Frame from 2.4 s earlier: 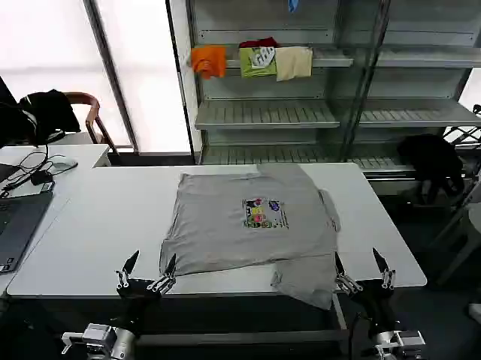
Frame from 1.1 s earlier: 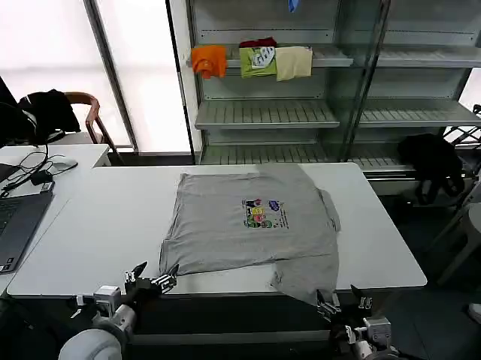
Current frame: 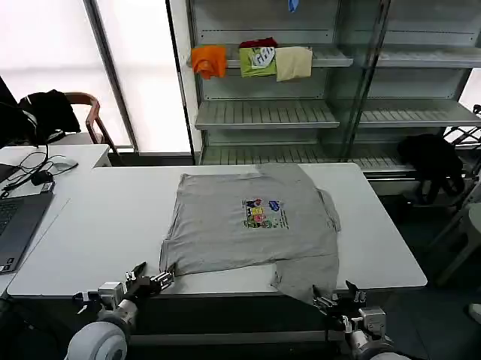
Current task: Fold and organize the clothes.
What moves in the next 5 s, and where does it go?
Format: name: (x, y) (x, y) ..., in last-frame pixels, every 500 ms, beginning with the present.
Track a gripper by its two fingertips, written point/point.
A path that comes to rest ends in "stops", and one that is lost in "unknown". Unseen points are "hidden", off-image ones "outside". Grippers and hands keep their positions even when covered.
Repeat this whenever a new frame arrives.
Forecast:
gray printed T-shirt: (257, 226) (257, 224) (258, 222) (257, 217) (255, 205) (254, 201) stops
robot's left gripper: (162, 263)/(165, 263) (172, 267)/(173, 267) (172, 257)/(172, 257) (168, 232)/(169, 232) (177, 205)/(177, 205) (183, 192)/(184, 192) (181, 192)/(182, 192) (178, 198)/(187, 198) (177, 202)/(185, 202) (158, 203)/(183, 206) (166, 209)/(190, 210)
robot's right gripper: (316, 282)/(336, 278) (322, 281)/(327, 280) (325, 260)/(325, 260) (323, 231)/(323, 231) (319, 192)/(319, 192) (321, 184)/(321, 184) (318, 189)/(318, 189) (318, 195)/(323, 194) (313, 208)/(336, 202) (317, 211)/(342, 205) (310, 224)/(334, 219)

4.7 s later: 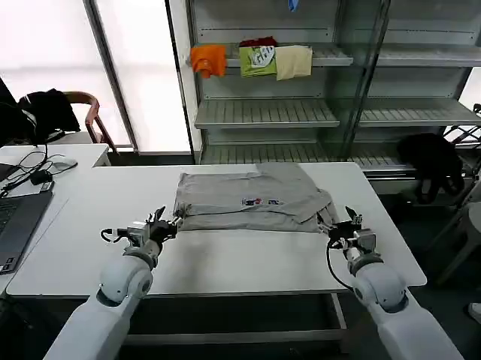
gray printed T-shirt: (256, 200) (256, 200) (256, 200) (256, 200) (253, 202) (248, 211) (241, 224) (239, 241) stops
robot's left gripper: (163, 206)/(188, 208) (169, 212)/(189, 212) (181, 218)/(181, 218) (181, 221)/(181, 221) (174, 219)/(174, 219) (160, 223)/(160, 223) (148, 246)/(149, 246) (129, 268)/(158, 268) (126, 245)/(158, 246) (145, 206)/(172, 207) (154, 195)/(178, 197)
robot's right gripper: (314, 219)/(338, 214) (309, 223)/(332, 219) (321, 222)/(322, 222) (322, 223)/(322, 223) (321, 223)/(321, 223) (323, 231)/(323, 231) (320, 254)/(320, 254) (310, 273)/(336, 262) (324, 239)/(353, 230) (304, 182)/(327, 175) (281, 168)/(300, 161)

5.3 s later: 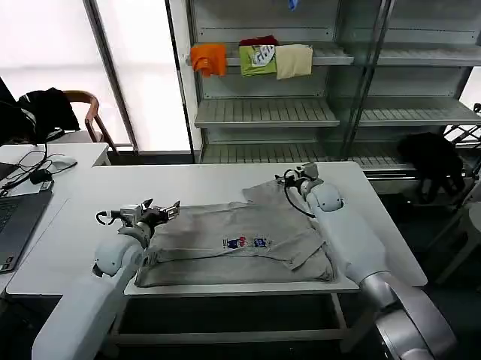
gray printed T-shirt: (239, 242) (239, 242) (238, 242) (236, 242) (236, 242) (235, 239) (235, 240) (234, 245) (234, 251) (234, 255) (235, 255)
robot's left gripper: (154, 196)/(178, 198) (153, 196)/(175, 198) (155, 206)/(161, 206) (158, 210)/(159, 210) (162, 206)/(162, 206) (160, 195)/(160, 195) (154, 201)/(155, 201) (150, 212)/(151, 212) (150, 225)/(150, 225) (152, 235)/(152, 235) (133, 235)/(160, 239)
robot's right gripper: (273, 177)/(291, 170) (271, 187)/(289, 179) (272, 192)/(286, 185) (282, 195)/(282, 195) (281, 191)/(281, 191) (282, 175)/(282, 175) (285, 179)/(285, 179) (291, 201)/(291, 201) (293, 222)/(293, 222) (295, 238)/(295, 238) (288, 251)/(310, 239)

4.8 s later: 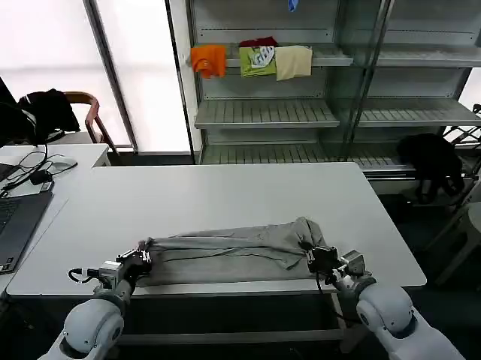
gray printed T-shirt: (235, 255) (235, 255) (235, 255) (235, 255) (235, 255) (237, 255) (221, 252) (192, 247) (164, 242) (173, 243) (178, 244)
robot's left gripper: (136, 237)/(163, 241) (126, 228)/(154, 233) (116, 223)/(145, 229) (132, 239)/(161, 240) (135, 248)/(158, 243) (152, 250)/(152, 250) (153, 245)/(153, 245) (102, 220)/(102, 220) (81, 201)/(81, 201) (159, 213)/(159, 213) (199, 219)/(200, 219)
robot's right gripper: (286, 250)/(307, 237) (295, 249)/(317, 238) (315, 230)/(339, 220) (334, 217)/(363, 211) (345, 220)/(376, 215) (347, 219)/(378, 214) (348, 218)/(379, 213) (347, 214)/(379, 210) (347, 212)/(378, 208) (343, 212)/(374, 207) (341, 211)/(372, 207)

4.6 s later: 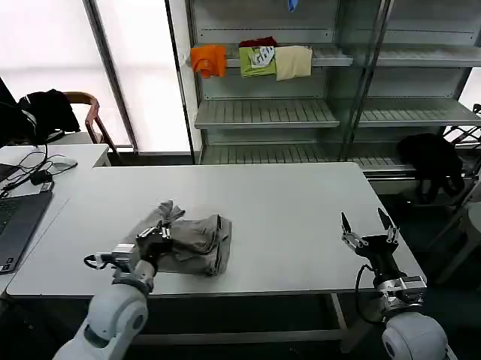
gray printed T-shirt: (177, 243) (179, 244) (180, 245) (181, 245) (181, 245) (182, 245) (182, 245) (187, 245) (164, 232) (59, 186) (90, 203)
robot's left gripper: (170, 214)/(170, 214) (203, 219)/(205, 219) (203, 221)/(229, 226) (212, 216)/(239, 222) (141, 212)/(168, 214) (131, 228)/(156, 227) (153, 236)/(154, 236) (159, 237)/(159, 237) (135, 213)/(135, 213) (53, 155)/(53, 155) (134, 208)/(139, 210)
robot's right gripper: (342, 212)/(373, 207) (341, 211)/(372, 207) (340, 211)/(371, 207) (338, 211)/(369, 206) (338, 210)/(369, 205) (336, 211)/(367, 206) (338, 212)/(368, 207) (337, 211)/(368, 206) (335, 209)/(365, 204) stops

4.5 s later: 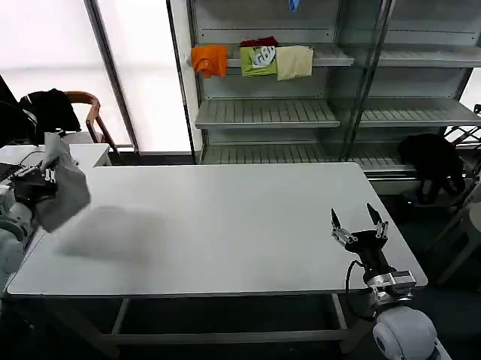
gray printed T-shirt: (59, 186) (90, 203) (121, 220) (152, 238) (152, 238) (152, 238) (152, 238) (154, 238) (161, 237) (191, 233) (225, 228)
robot's left gripper: (53, 155)/(53, 155) (134, 208)/(139, 210) (174, 210)/(200, 219) (159, 201)/(188, 210) (134, 189)/(166, 195) (144, 184)/(176, 190) (148, 185)/(180, 191) (150, 186)/(181, 192) (152, 188)/(183, 194) (152, 189)/(183, 195) (153, 192)/(184, 199)
robot's right gripper: (332, 208)/(363, 202) (335, 208)/(366, 203) (332, 207)/(363, 202) (321, 207)/(351, 201) (267, 212)/(293, 208) (209, 229)/(234, 226) (190, 239)/(203, 237) (191, 245)/(196, 243) (194, 243)/(194, 243) (228, 230)/(228, 230) (263, 218)/(286, 213)

